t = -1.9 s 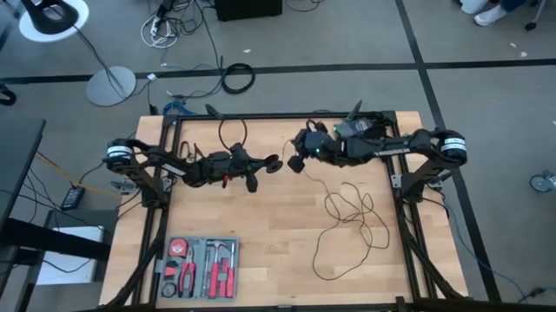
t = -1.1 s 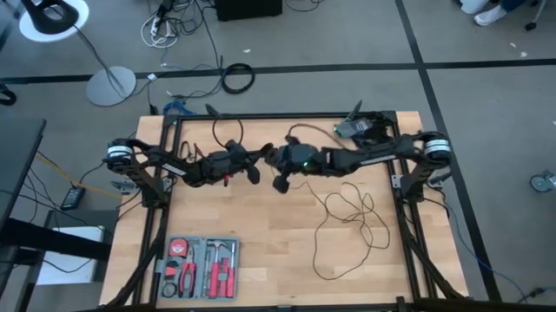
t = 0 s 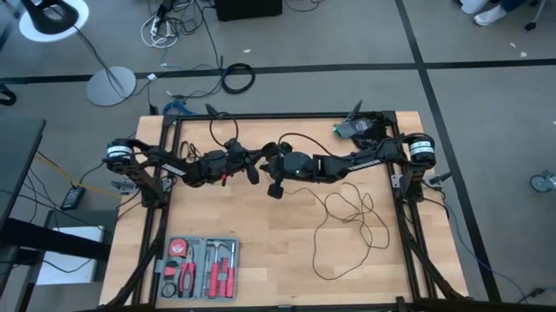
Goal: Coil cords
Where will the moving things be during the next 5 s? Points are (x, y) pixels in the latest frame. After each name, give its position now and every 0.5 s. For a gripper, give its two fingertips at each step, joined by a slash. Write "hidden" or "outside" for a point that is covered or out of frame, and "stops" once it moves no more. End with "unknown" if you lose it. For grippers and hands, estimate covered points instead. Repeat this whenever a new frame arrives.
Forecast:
robot's right gripper: (261, 166)/(261, 166) (268, 147)/(268, 147) (263, 154)/(263, 154) (269, 166)/(269, 166) (278, 178)/(278, 177) (287, 182)/(288, 181) (278, 186)/(280, 182) (275, 192)/(276, 188) (278, 186)/(278, 185) (276, 195)/(277, 190) (282, 185)/(282, 184)

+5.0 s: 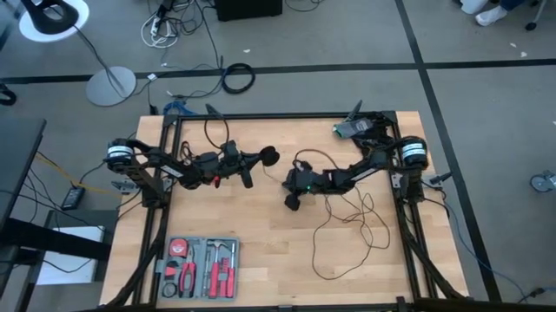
black spool: (269, 156) (269, 166) (270, 160) (269, 153) (260, 155) (258, 156) (258, 156) (258, 157) (259, 158) (261, 165) (261, 166)
robot's left gripper: (263, 156)/(263, 156) (263, 164)/(263, 164) (262, 159)/(262, 159) (263, 153)/(263, 153) (252, 155)/(252, 155) (252, 155)/(252, 155) (252, 156)/(252, 156) (252, 156)/(252, 156) (253, 157)/(253, 157) (256, 165)/(256, 165) (256, 164)/(256, 164)
robot's right gripper: (283, 183)/(283, 183) (296, 155)/(296, 155) (267, 157)/(267, 157) (263, 174)/(263, 173) (268, 184)/(268, 183) (274, 185)/(274, 183) (273, 184)/(275, 180) (278, 187)/(279, 186) (285, 172)/(285, 172) (280, 152)/(280, 152) (289, 174)/(289, 173)

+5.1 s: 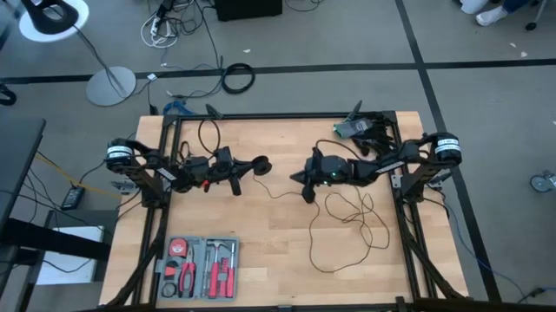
robot's right gripper: (291, 178)/(291, 178) (289, 186)/(290, 179) (284, 195)/(284, 187) (282, 193)/(282, 192) (293, 164)/(293, 164) (276, 153)/(276, 153) (263, 162)/(263, 162) (265, 159)/(265, 159) (283, 153)/(283, 153) (287, 163)/(287, 163) (290, 163)/(290, 163)

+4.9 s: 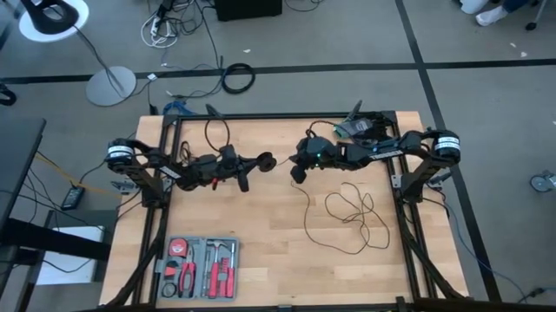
black spool: (266, 162) (268, 166) (269, 168) (274, 163) (280, 157) (276, 153) (271, 150) (268, 148) stops
robot's left gripper: (260, 160)/(260, 160) (262, 164)/(262, 164) (265, 166)/(265, 166) (268, 162)/(268, 162) (274, 155)/(274, 155) (269, 154)/(269, 154) (262, 149)/(262, 149) stops
robot's right gripper: (290, 160)/(290, 160) (292, 157)/(292, 157) (278, 152)/(278, 152) (273, 145)/(273, 145) (262, 154)/(262, 154) (266, 155)/(266, 153) (270, 163)/(272, 159) (273, 173)/(275, 170) (284, 175)/(286, 172) (284, 188)/(286, 186) (283, 190)/(285, 185)

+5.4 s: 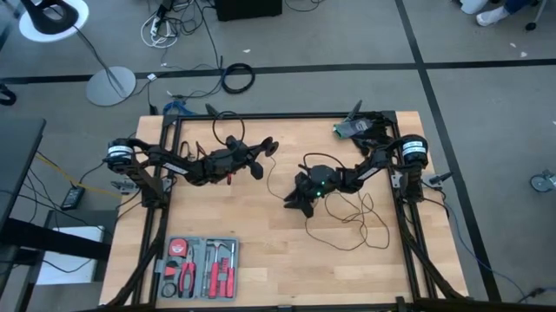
black spool: (270, 146) (271, 149) (272, 149) (273, 151) (274, 152) (275, 159) (270, 156) (265, 153) (259, 153) stops
robot's left gripper: (263, 146)/(263, 146) (264, 148)/(264, 148) (265, 148)/(265, 148) (267, 150)/(267, 150) (267, 150)/(267, 150) (269, 157)/(269, 157) (265, 153)/(265, 153) (264, 146)/(264, 146) (252, 152)/(252, 152) stops
robot's right gripper: (285, 206)/(285, 200) (294, 183)/(296, 178) (282, 175)/(285, 169) (268, 173)/(271, 168) (279, 168)/(279, 168) (296, 146)/(296, 146) (273, 149)/(273, 149) (265, 169)/(265, 169) (270, 172)/(270, 171) (281, 177)/(281, 176) (285, 174)/(285, 174)

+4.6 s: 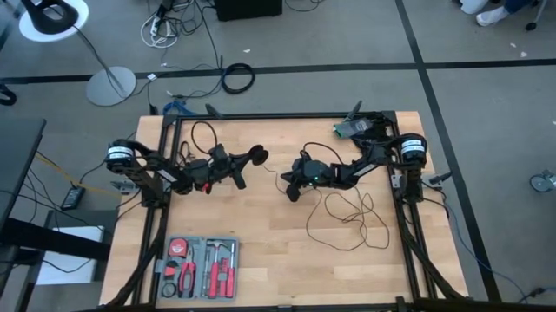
black spool: (258, 155) (261, 154) (261, 153) (261, 153) (261, 153) (261, 153) (261, 153) (261, 154) (264, 154) (268, 154) (271, 153)
robot's left gripper: (252, 155)/(252, 155) (254, 153)/(255, 153) (255, 153)/(255, 153) (255, 153)/(255, 153) (255, 153)/(255, 153) (254, 152)/(255, 153) (254, 152)/(255, 153) (255, 153)/(255, 153) (255, 154)/(255, 154) (256, 157)/(256, 157) (263, 159)/(263, 159)
robot's right gripper: (282, 177)/(282, 176) (285, 174)/(285, 174) (285, 175)/(285, 174) (279, 179)/(281, 173) (275, 178)/(278, 172) (276, 172)/(276, 172) (276, 174)/(277, 172) (270, 174)/(272, 169) (274, 176)/(274, 176) (291, 153)/(291, 153) (275, 141)/(275, 141)

